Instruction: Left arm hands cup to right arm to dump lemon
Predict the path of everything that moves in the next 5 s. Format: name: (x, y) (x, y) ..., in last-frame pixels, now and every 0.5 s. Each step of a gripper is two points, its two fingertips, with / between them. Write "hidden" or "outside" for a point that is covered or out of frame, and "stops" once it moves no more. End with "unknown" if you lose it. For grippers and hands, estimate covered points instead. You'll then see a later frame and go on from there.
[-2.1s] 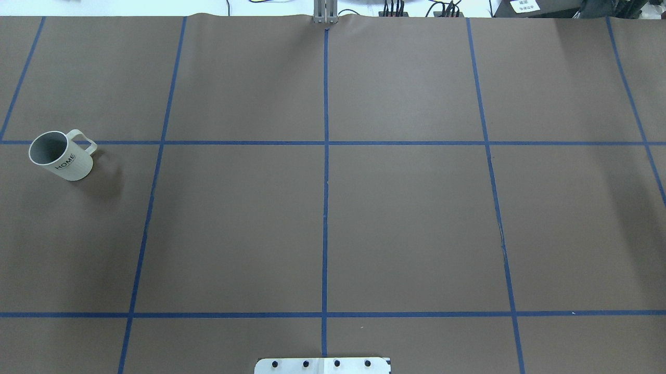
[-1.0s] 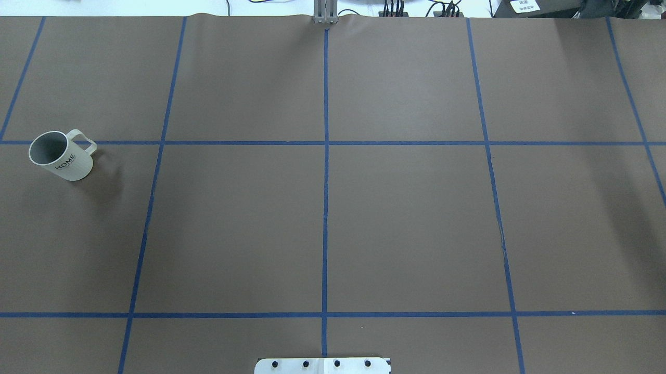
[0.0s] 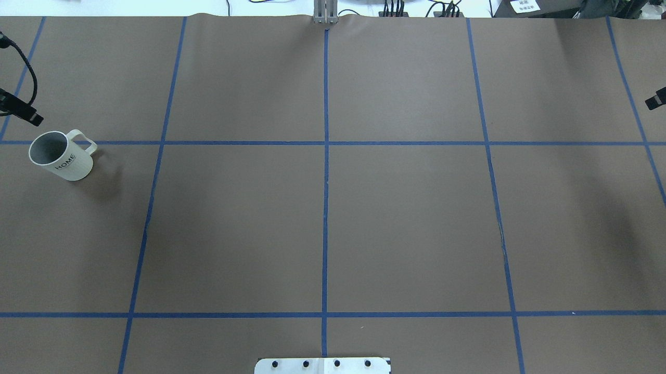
white mug: (62, 156) (62, 156) (62, 156) (64, 155) (67, 153) (67, 143) (86, 123) (126, 100) (165, 77) (215, 77) (269, 84)
robot's left gripper: (5, 105)/(38, 121) (20, 120)/(51, 135) (20, 126)/(49, 140) (30, 131)/(58, 145) (40, 134)/(59, 143) (53, 135)/(55, 136) (45, 105)/(46, 105) (69, 76)/(71, 75) (131, 70)/(133, 69) (198, 77)/(200, 76) (245, 86)/(247, 85)
robot's right gripper: (648, 106)/outside (625, 87)/(659, 75) (593, 81)/(627, 71) (583, 76)/(616, 65) (581, 74)/(614, 63) (580, 72)/(613, 61) (572, 63)/(605, 52) (502, 53)/(535, 35) (399, 83)/(434, 63) (341, 114)/(378, 94) (322, 125)/(360, 104)

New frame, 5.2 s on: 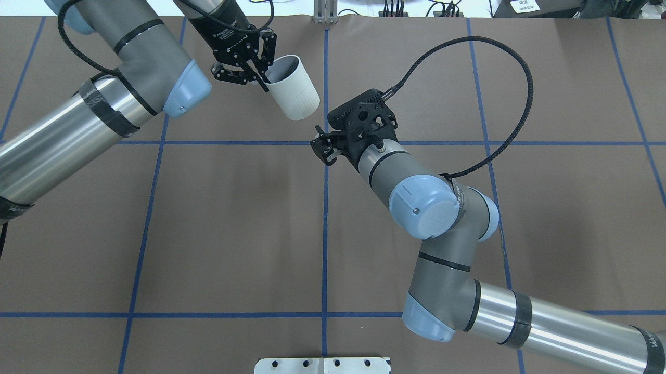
white mug: (292, 87) (311, 93) (325, 98) (329, 101) (331, 104) (332, 107) (333, 107) (333, 108) (332, 108) (344, 108) (400, 97)
robot's left gripper: (266, 89)/(268, 88) (288, 95)/(290, 94) (300, 102)/(302, 101) (304, 106)/(306, 105) (306, 108)/(308, 107) (307, 113)/(309, 112) (308, 114)/(310, 113) (310, 114)/(312, 113) (306, 118)/(315, 113) (284, 116)/(318, 95) (251, 99)/(291, 73)
robot's right gripper: (318, 128)/(357, 107) (315, 131)/(353, 109) (315, 132)/(353, 110) (315, 132)/(353, 110) (315, 132)/(353, 110) (315, 132)/(353, 110) (315, 132)/(353, 110) (315, 131)/(352, 110) (315, 130)/(348, 111) (321, 131)/(354, 112) (384, 118)/(418, 104)

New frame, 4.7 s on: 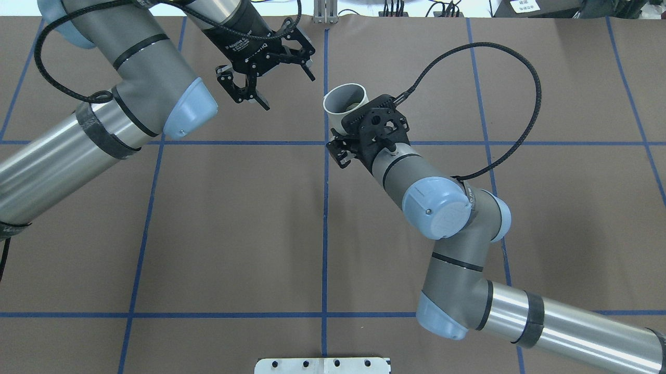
white mug: (348, 108) (436, 94) (560, 91) (640, 96) hidden hidden hidden hidden hidden hidden hidden
robot's left gripper: (270, 107)/(311, 81) (247, 99)/(287, 72) (228, 102)/(267, 78) (158, 124)/(197, 115) (141, 130)/(180, 123) (140, 129)/(180, 123) (138, 131)/(177, 124) (135, 131)/(175, 125) stops
robot's right gripper: (335, 130)/(368, 111) (414, 113)/(449, 101) (532, 112)/(567, 101) (610, 116)/(645, 106) outside outside outside outside outside outside outside

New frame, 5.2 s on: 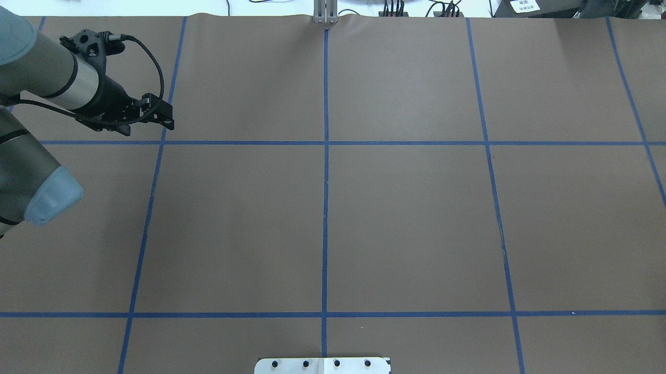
white mug: hidden hidden hidden hidden hidden hidden hidden (655, 12) (572, 15) (445, 45) (385, 66)
robot's left gripper: (132, 131)/(172, 126) (135, 132)/(174, 128) (135, 133)/(175, 128) (135, 133)/(175, 128) (135, 133)/(175, 129) (135, 133)/(175, 129) (135, 134)/(175, 129) (136, 134)/(176, 130) (137, 135)/(177, 131) (146, 133)/(186, 124) (187, 119)/(225, 97)
robot's right gripper: outside outside outside outside outside outside outside (657, 24)/outside (543, 39)/(577, 20) (426, 71)/(458, 50) (372, 93)/(403, 71)

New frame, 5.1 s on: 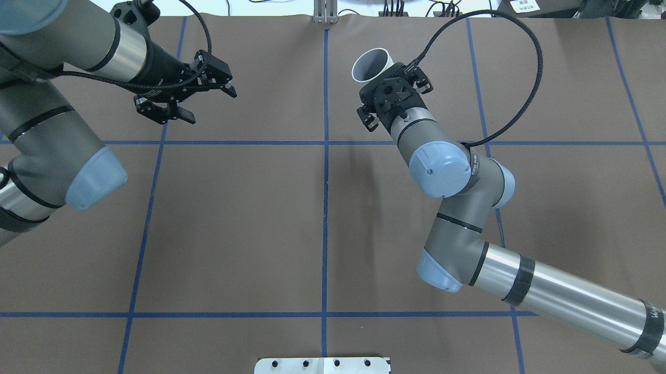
white mug: (376, 70) (347, 85) (335, 92) (329, 101) (325, 104) (324, 107) (323, 109) (322, 112) (322, 113) (320, 110) (304, 92)
robot's left gripper: (196, 118)/(234, 95) (241, 121)/(275, 90) (250, 119)/(284, 87) (264, 111)/(297, 82) (272, 116)/(302, 90) (281, 128)/(311, 104) (289, 132)/(312, 114) (292, 132)/(310, 118) (297, 134)/(313, 122) (305, 131)/(306, 130) (300, 126)/(301, 125)
robot's right gripper: (366, 95)/(396, 73) (337, 109)/(368, 87) (326, 112)/(358, 91) (321, 121)/(353, 100) (318, 123)/(349, 102) (317, 124)/(349, 103) (316, 127)/(347, 106) (315, 129)/(346, 108) (314, 130)/(346, 109) stops

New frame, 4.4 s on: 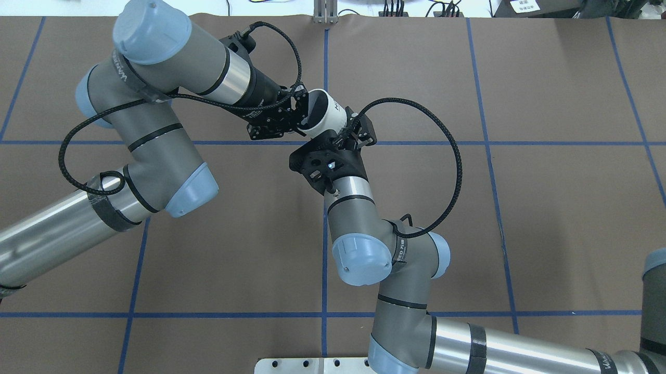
white mug: (324, 114) (307, 95) (288, 75) (223, 31) (159, 39) (90, 82) (37, 136) (50, 176) (57, 192) stops
robot's left gripper: (305, 132)/(308, 129) (301, 129)/(303, 128) (268, 86)/(269, 85) (205, 43)/(207, 42) (139, 45)/(141, 44) (65, 81)/(67, 81) (8, 134)/(10, 134) (29, 179)/(31, 179) (32, 191)/(40, 190) (9, 184)/(54, 182) outside/(5, 139)
robot's right gripper: (314, 131)/(346, 110) (314, 135)/(350, 111) (314, 134)/(350, 110) (320, 107)/(358, 84) (374, 71)/(411, 50) (456, 63)/(488, 49) (537, 66)/(568, 63) (572, 94)/(603, 93) (585, 109)/(618, 107) (615, 115)/(653, 105) (665, 127)/outside

